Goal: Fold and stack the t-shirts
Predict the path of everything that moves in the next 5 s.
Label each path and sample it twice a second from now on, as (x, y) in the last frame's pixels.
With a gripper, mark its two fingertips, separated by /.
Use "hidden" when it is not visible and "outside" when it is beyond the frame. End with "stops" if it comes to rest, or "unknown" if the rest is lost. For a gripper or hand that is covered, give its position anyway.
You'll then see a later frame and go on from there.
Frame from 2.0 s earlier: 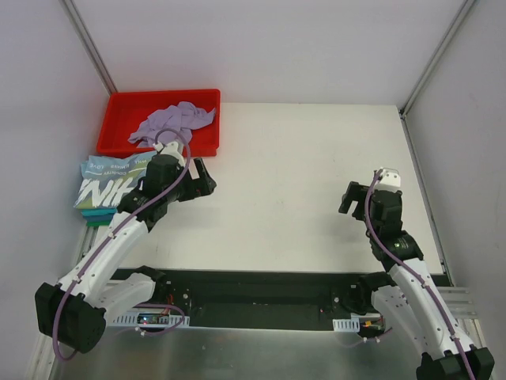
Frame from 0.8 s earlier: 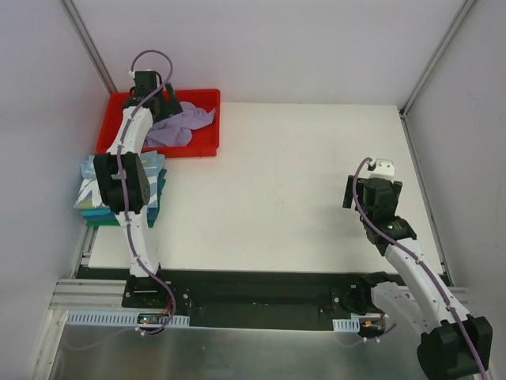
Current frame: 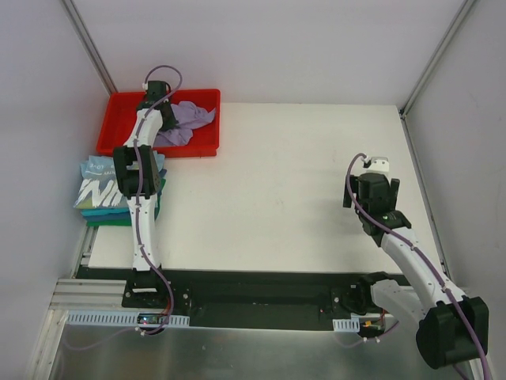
purple t-shirt: (173, 124) (186, 109) (240, 117) (288, 164) (287, 181) (287, 181) (287, 181) (287, 181) (286, 181) (278, 182) (270, 194)
robot's left gripper: (171, 127)/(172, 127) (177, 55)/(178, 55) (244, 60)/(245, 61) (267, 105)/(292, 106) (237, 136)/(266, 141) (223, 164)/(248, 163) (236, 174)/(247, 172) (244, 171)/(245, 171) (240, 162)/(240, 162) (220, 144)/(221, 144) (200, 137)/(200, 137)
robot's right gripper: (354, 194)/(383, 197) (356, 189)/(385, 197) (357, 197)/(384, 207) (352, 208)/(379, 217) (340, 208)/(366, 215) (313, 190)/(335, 197) (296, 179)/(313, 186) (298, 182)/(307, 186) (310, 173)/(310, 173) (355, 159)/(355, 159) (410, 166)/(410, 166)

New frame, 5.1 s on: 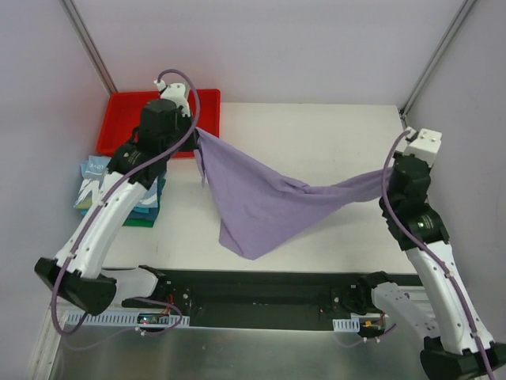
purple t-shirt: (269, 196) (273, 170) (277, 188) (278, 192) (278, 192) (278, 192) (278, 192) (278, 193) (269, 203) stops
robot's left gripper: (197, 132)/(197, 132) (171, 98)/(172, 98) (232, 119)/(253, 121) (222, 129)/(252, 131) (202, 222)/(230, 219) (214, 232)/(232, 230) (217, 239)/(230, 238) (219, 235)/(220, 235) (192, 208)/(193, 208) stops
robot's right gripper: (417, 164)/(417, 164) (459, 165)/(459, 165) (396, 186)/(403, 189) (390, 183)/(415, 201) (389, 194)/(412, 214) (387, 195)/(410, 214) (387, 195)/(410, 214) (383, 199)/(407, 217) (370, 222)/(392, 242) (358, 246)/(370, 262) (362, 253)/(367, 259)

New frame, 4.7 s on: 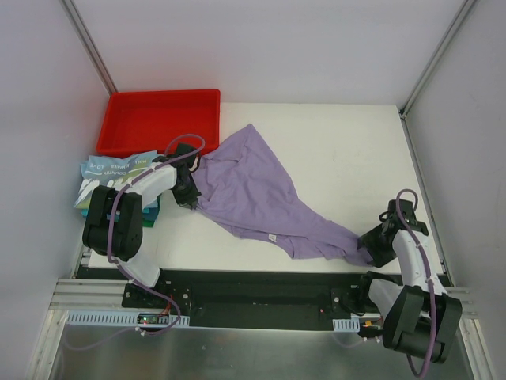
purple t-shirt: (268, 203) (267, 203) (273, 196) (281, 173) (294, 180) (298, 192) (291, 194) (285, 198) (290, 193) (310, 166) (325, 183)
robot's left gripper: (192, 207)/(193, 206) (192, 207)/(193, 206) (192, 178)/(193, 178) (169, 108)/(169, 108) (134, 110)/(134, 110) (160, 100)/(161, 99) (216, 141)/(217, 140) (218, 131)/(218, 131) (217, 134)/(217, 134) (173, 101)/(173, 100) (168, 120)/(168, 120)
robot's right gripper: (360, 249)/(370, 262) (362, 252)/(362, 252) (377, 213)/(377, 213) (433, 140)/(433, 140) outside outside (389, 135)/(389, 135) (372, 142)/(372, 142) (384, 131)/(384, 131) (475, 108)/(475, 108) outside

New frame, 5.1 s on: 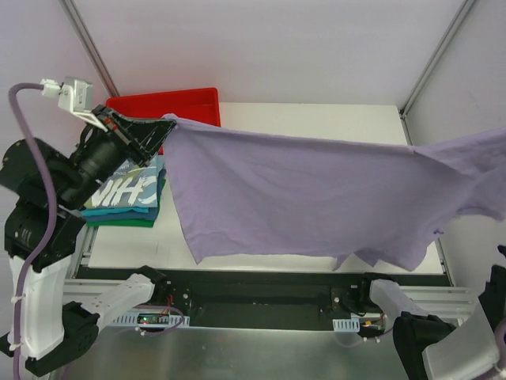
purple t-shirt: (328, 193) (314, 212) (305, 206) (304, 210) (304, 216) (304, 220) stops
robot's left gripper: (174, 116)/(175, 116) (231, 135)/(231, 135) (238, 141)/(239, 141) (233, 149)/(234, 149) (226, 155)/(227, 155) (223, 166)/(223, 166) (221, 173)/(222, 173) (210, 175)/(227, 174) (212, 170)/(239, 169) (203, 193)/(230, 192) (201, 196)/(228, 193)
robot's right gripper: outside (410, 125)/(410, 125) (388, 141)/(388, 141) (391, 152)/(391, 152) (395, 172)/(395, 172) (395, 197)/(395, 197) (387, 213)/(387, 214) (385, 197)/(385, 197) (374, 183)/(395, 189) (352, 211)/(365, 215) (352, 214)/(362, 218)

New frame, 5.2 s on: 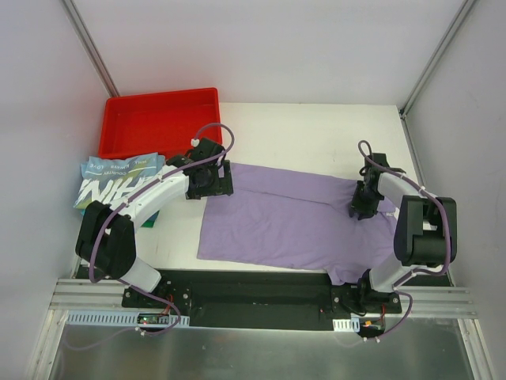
purple t-shirt: (304, 221) (304, 221) (304, 221) (304, 222) (304, 223) (305, 223) (309, 218) (313, 208) stops
robot's left gripper: (201, 196)/(229, 193) (201, 196)/(229, 193) (201, 197)/(229, 193) (201, 197)/(228, 193) (199, 195)/(227, 192) (221, 178)/(247, 175) (230, 180)/(254, 177) (231, 173)/(255, 169) (233, 172)/(258, 169) (219, 199)/(246, 197) (204, 241)/(224, 236)
robot's right gripper: (353, 215)/(359, 218) (354, 214)/(358, 216) (356, 213)/(356, 213) (352, 221)/(353, 222) (338, 217)/(355, 231) (355, 198)/(379, 211) (360, 187)/(383, 198) (364, 170)/(385, 182) (378, 163)/(401, 176) (378, 208)/(398, 230) (362, 236)/(377, 261)

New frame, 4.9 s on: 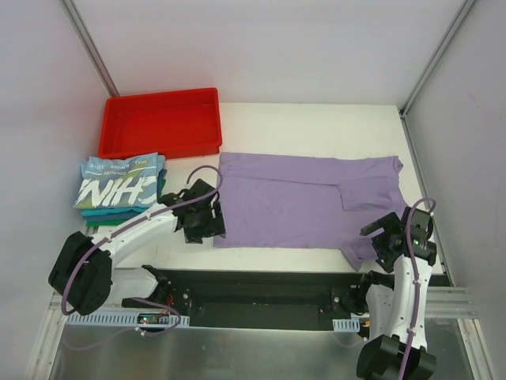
purple t-shirt: (314, 206) (314, 206) (314, 206) (314, 205) (314, 204) (314, 198) (314, 190) (313, 186) stops
robot's left gripper: (203, 240)/(224, 235) (215, 245)/(217, 244) (219, 244)/(220, 243) (220, 242)/(220, 242) (218, 237)/(219, 237) (222, 210)/(222, 210) (226, 189)/(226, 189) (222, 178)/(223, 178) (208, 175)/(234, 167) (228, 190)/(253, 187) (221, 196)/(246, 193)
robot's right gripper: (363, 234)/(378, 259) (363, 239)/(376, 264) (362, 238)/(375, 264) (357, 253)/(362, 264) (364, 251)/(364, 251) (367, 226)/(367, 226) (367, 200)/(367, 200) (365, 184)/(366, 185) (362, 172)/(385, 185) (345, 186)/(366, 197) (364, 141)/(387, 148)

